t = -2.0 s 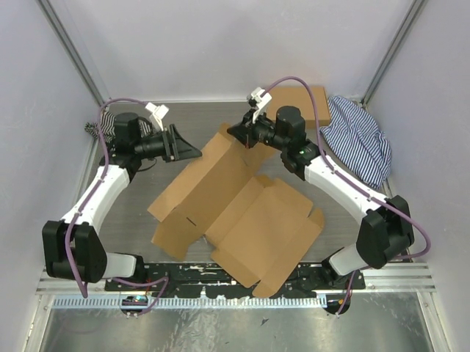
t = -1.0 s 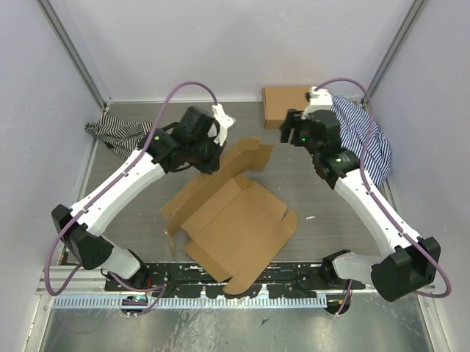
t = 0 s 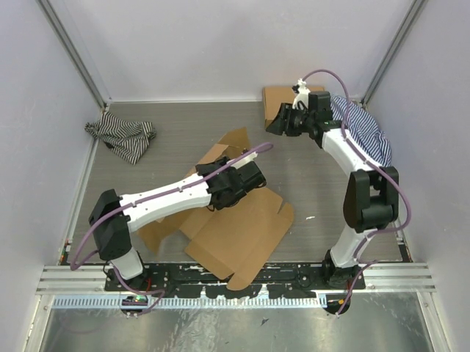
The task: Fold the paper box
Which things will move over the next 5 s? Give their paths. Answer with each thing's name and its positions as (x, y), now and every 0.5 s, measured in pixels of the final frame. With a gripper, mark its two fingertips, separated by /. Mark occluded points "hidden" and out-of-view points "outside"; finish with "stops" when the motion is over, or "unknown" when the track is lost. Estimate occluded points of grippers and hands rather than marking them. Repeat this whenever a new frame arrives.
brown paper box with open lid: (221, 214) (220, 214) (221, 214) (223, 214) (224, 216) (225, 218) (226, 220) (227, 220) (231, 221) stops
robot's left gripper: (198, 166)/(198, 166) (200, 166)/(200, 166) (203, 169)/(203, 169) (198, 169)/(198, 169) (194, 171)/(194, 171) (194, 171)/(194, 171) (196, 174)/(196, 174) (197, 175)/(197, 175) (204, 177)/(204, 177) stops
robot's right gripper: (267, 130)/(276, 130) (251, 127)/(256, 126) (239, 142)/(242, 140) (240, 150)/(245, 148) (239, 152)/(243, 150) (240, 163)/(244, 160) (235, 176)/(239, 171) (234, 173)/(238, 166) (241, 175)/(244, 166) (248, 177)/(248, 168) (243, 182)/(242, 171)

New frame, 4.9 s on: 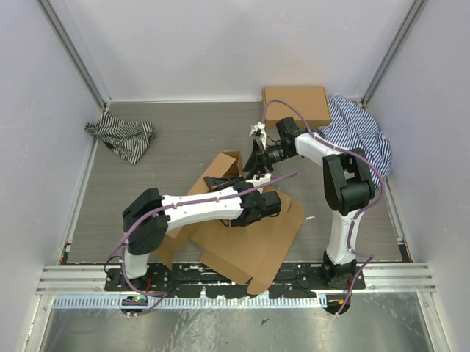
robot's left gripper: (207, 178)/(207, 178) (209, 180)/(209, 180) (209, 181)/(209, 181) (209, 181)/(209, 181) (209, 181)/(209, 181) (208, 181)/(208, 181) (208, 182)/(208, 182) (208, 182)/(208, 182) (207, 182)/(207, 182) (214, 185)/(218, 192) (186, 174)/(196, 179)
robot's right gripper: (244, 182)/(243, 171) (237, 178)/(241, 167) (239, 174)/(243, 163) (247, 151)/(254, 145) (231, 147)/(237, 144) (236, 165)/(242, 160) (240, 179)/(246, 172) (235, 179)/(241, 170) (228, 173)/(229, 172) (232, 168)/(233, 167) (238, 164)/(239, 164)

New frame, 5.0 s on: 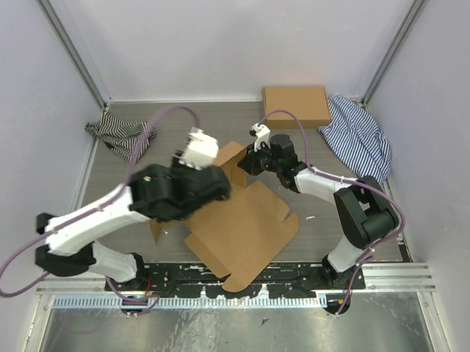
brown paper box with open lid: (227, 216) (228, 221) (232, 222) (236, 222) (243, 216) (247, 211) (249, 212) (251, 213) (251, 215) (248, 216) (245, 208)
robot's left gripper: (179, 172)/(189, 176) (195, 163)/(202, 165) (200, 173)/(204, 175) (194, 171)/(201, 174) (172, 166)/(181, 166) (190, 168)/(202, 167) (197, 170)/(209, 167) (201, 172)/(213, 168) (205, 178)/(216, 173) (209, 174)/(209, 174) (196, 173)/(206, 167)
robot's right gripper: (238, 164)/(240, 164) (242, 169)/(243, 168) (246, 172)/(247, 172) (251, 169)/(252, 169) (271, 165)/(272, 165) (280, 170)/(282, 170) (281, 170)/(283, 170) (282, 173)/(283, 172) (280, 174)/(282, 174) (280, 174)/(281, 174) (279, 166)/(280, 166)

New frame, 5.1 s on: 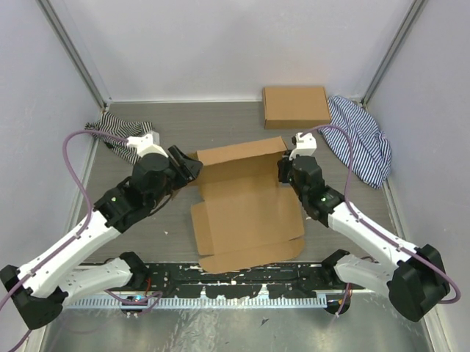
brown paper box with open lid: (245, 205) (253, 170) (253, 188) (252, 195) (255, 196) (260, 200) (255, 203) (247, 206) (243, 207) (239, 205) (235, 205)
robot's left gripper: (188, 168)/(200, 162) (148, 160)/(164, 155) (137, 159)/(147, 151) (182, 151)/(189, 148) (192, 159)/(199, 161) (204, 171)/(212, 173) (205, 171)/(215, 174) (201, 176)/(213, 178) (197, 176)/(201, 176) (196, 168)/(196, 168) (193, 169)/(193, 169)
robot's right gripper: (280, 162)/(282, 162) (300, 139)/(301, 139) (295, 150)/(297, 150) (291, 153)/(293, 153) (292, 153)/(293, 153) (291, 154)/(292, 154) (285, 157)/(286, 157) (283, 165)/(284, 164) (281, 167)/(282, 167) stops

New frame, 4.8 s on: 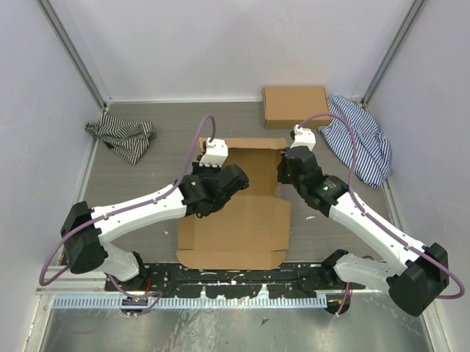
brown paper box with open lid: (236, 205) (234, 207) (227, 197) (218, 219) (217, 214) (217, 210) (217, 210) (218, 211) (221, 212) (223, 213) (226, 213)
robot's left gripper: (195, 167)/(195, 167) (189, 170)/(194, 171) (177, 175)/(191, 175) (162, 175)/(179, 175) (150, 185)/(168, 184) (147, 189)/(165, 189) (147, 199)/(164, 200) stops
robot's right gripper: (279, 167)/(280, 167) (275, 167)/(277, 167) (268, 160)/(270, 161) (251, 175)/(264, 176) (241, 134)/(256, 130) (250, 159)/(262, 159) (243, 166)/(254, 166) (245, 175)/(257, 175) (255, 181)/(256, 181) (259, 182)/(267, 181) (255, 168)/(264, 167)

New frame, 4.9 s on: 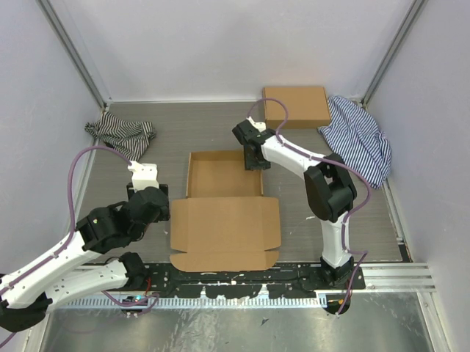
brown paper box with open lid: (225, 213) (226, 213) (217, 210) (206, 218) (196, 225) (196, 225) (196, 220) (193, 187) (189, 176) (193, 168) (197, 161)
robot's left gripper: (150, 200)/(167, 201) (150, 200)/(167, 201) (149, 199)/(167, 200) (148, 199)/(165, 199) (146, 198)/(164, 199) (140, 200)/(157, 200) stops
robot's right gripper: (254, 169)/(264, 168) (260, 172)/(261, 172) (258, 172)/(259, 172) (235, 189)/(250, 193) (219, 149)/(241, 140) (212, 165)/(227, 152) (213, 169)/(222, 161) (252, 166)/(252, 166) (207, 209)/(225, 208) (228, 140)/(247, 133) (230, 143)/(246, 133)

